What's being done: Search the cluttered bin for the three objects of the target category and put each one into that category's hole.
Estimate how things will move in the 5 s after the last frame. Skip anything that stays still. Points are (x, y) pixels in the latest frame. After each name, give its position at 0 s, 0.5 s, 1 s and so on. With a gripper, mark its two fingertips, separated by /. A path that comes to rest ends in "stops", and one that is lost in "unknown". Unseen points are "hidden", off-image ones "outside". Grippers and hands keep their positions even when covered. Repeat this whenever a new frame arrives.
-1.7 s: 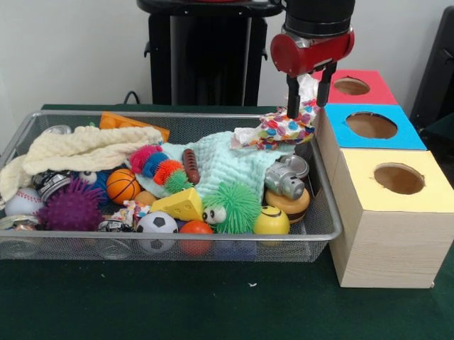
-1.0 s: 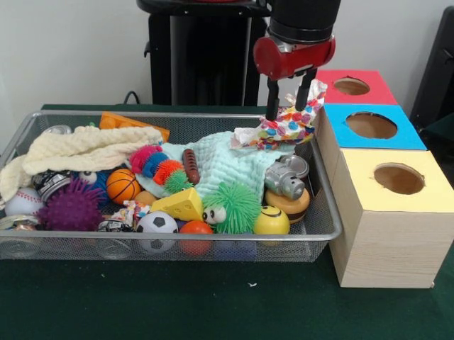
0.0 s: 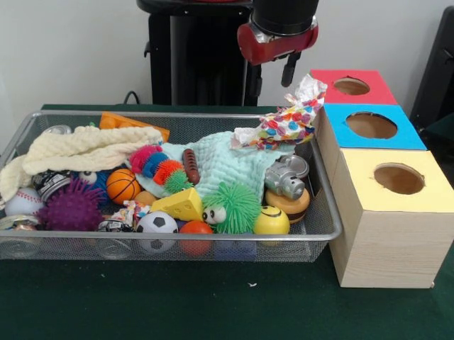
crumpled polka-dot paper: (287, 122) (287, 122) (289, 123) (292, 128) (293, 129) (293, 131) (291, 130) (273, 134) (263, 154) (258, 154) (241, 158)
silver toy robot: (283, 180) (283, 180) (283, 180) (283, 180) (283, 180) (283, 180) (283, 180) (273, 182) stops
gripper: (277, 90)/(256, 98) (286, 81)/(265, 90) (294, 99)/(273, 109) (311, 123)/(291, 133) (311, 127)/(291, 137) (305, 133)/(305, 133) (305, 131)/(305, 131) (289, 138)/(289, 138) (281, 144)/(281, 144) (279, 146)/(279, 146) (260, 152)/(260, 152)

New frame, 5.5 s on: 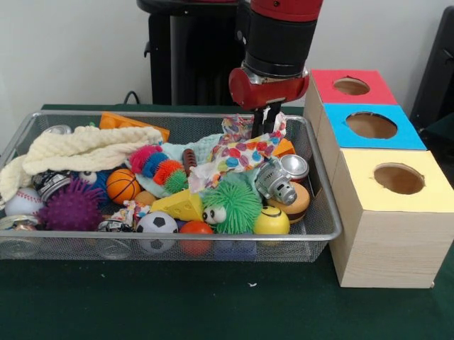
crumpled polka-dot paper: (238, 151) (220, 144) (190, 140) (158, 139) (141, 140) (147, 173) (150, 184) stops
gripper: (258, 145)/(258, 145) (249, 134)/(249, 134) (219, 131)/(219, 131) (180, 132)/(180, 132) (165, 134)/(165, 134) (168, 134)/(150, 135) (174, 134)/(149, 136) (193, 135)/(168, 138) (214, 134)/(190, 139) (230, 136)/(207, 142) (255, 155)/(232, 161)

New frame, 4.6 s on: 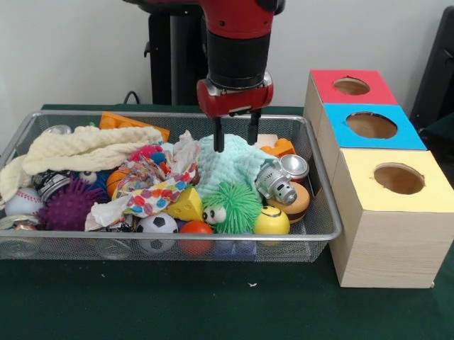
crumpled polka-dot paper: (150, 184) (150, 184) (150, 184) (150, 184) (149, 184) (146, 185) (144, 186) (143, 186) (143, 186) (141, 183) (125, 187)
mint green cloth: (214, 166) (216, 167) (218, 166) (216, 167) (212, 166) (208, 170) (204, 172) (203, 172) (203, 171) (197, 166) (179, 161)
silver toy robot: (275, 182) (276, 183) (284, 178) (282, 178) (280, 177) (277, 175) stops
gripper: (242, 143)/(219, 149) (260, 158)/(237, 164) (264, 155)/(244, 161) (248, 155)/(229, 160) (236, 157)/(216, 162) (226, 171)/(206, 175) (217, 178)/(207, 180) (205, 181)/(205, 181) (206, 174)/(206, 174) (193, 158)/(193, 158) (154, 149)/(154, 149)

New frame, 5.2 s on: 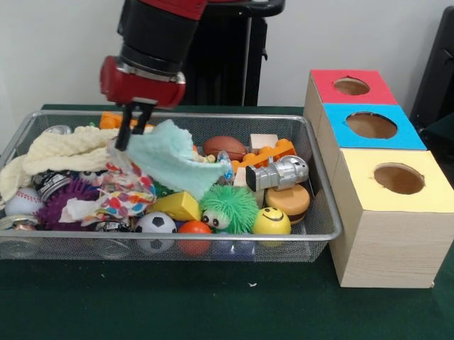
crumpled polka-dot paper: (118, 190) (106, 194) (106, 189) (109, 186) stops
mint green cloth: (171, 159) (134, 173) (128, 190) (138, 193) stops
gripper: (124, 150)/(124, 150) (65, 152)/(65, 152) (81, 162)/(49, 161) (123, 156)/(92, 158) (155, 130)/(125, 134) (184, 120)/(154, 123) (209, 142)/(182, 147) (231, 153)/(207, 158) (236, 151)/(213, 157) (227, 149)/(204, 154) (220, 151)/(196, 156)

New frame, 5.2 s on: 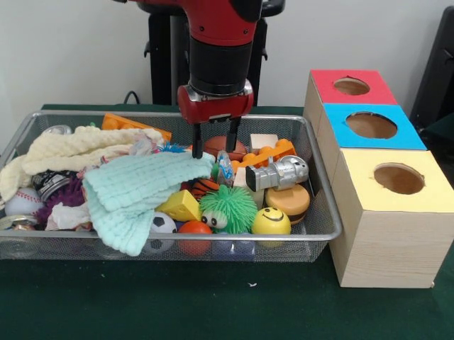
crushed clear plastic bottle: (225, 174) (225, 174) (225, 174) (225, 174) (225, 174) (224, 174) (224, 174) (225, 172) (224, 159) (223, 126) (224, 85)
gripper: (223, 153)/(200, 158) (232, 151)/(208, 156) (233, 153)/(209, 158) (234, 167)/(211, 172) (239, 170)/(217, 175) (235, 167)/(214, 172) (225, 164)/(213, 166) (219, 164)/(218, 164) (218, 151)/(217, 151) (218, 112)/(217, 112) (217, 75)/(216, 75)

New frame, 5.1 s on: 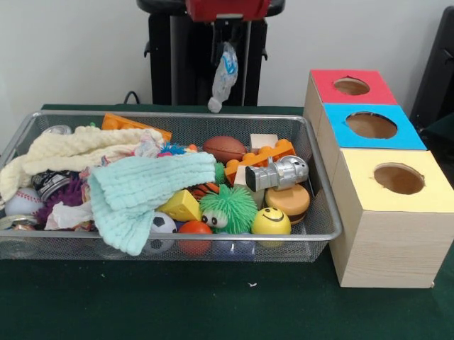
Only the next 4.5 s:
crushed clear plastic bottle: (224, 77) (250, 40) (293, 36) (330, 39) (358, 52) (369, 65) (370, 76) (371, 79) (379, 85) (379, 94)
gripper: (219, 67)/(218, 68) (246, 27)/(245, 27) (283, 21)/(282, 22) (322, 25)/(322, 26) (350, 39)/(350, 39) (362, 53)/(361, 53) (362, 63)/(361, 63) (363, 66)/(362, 66) (372, 73)/(371, 73) (372, 80)/(372, 81)

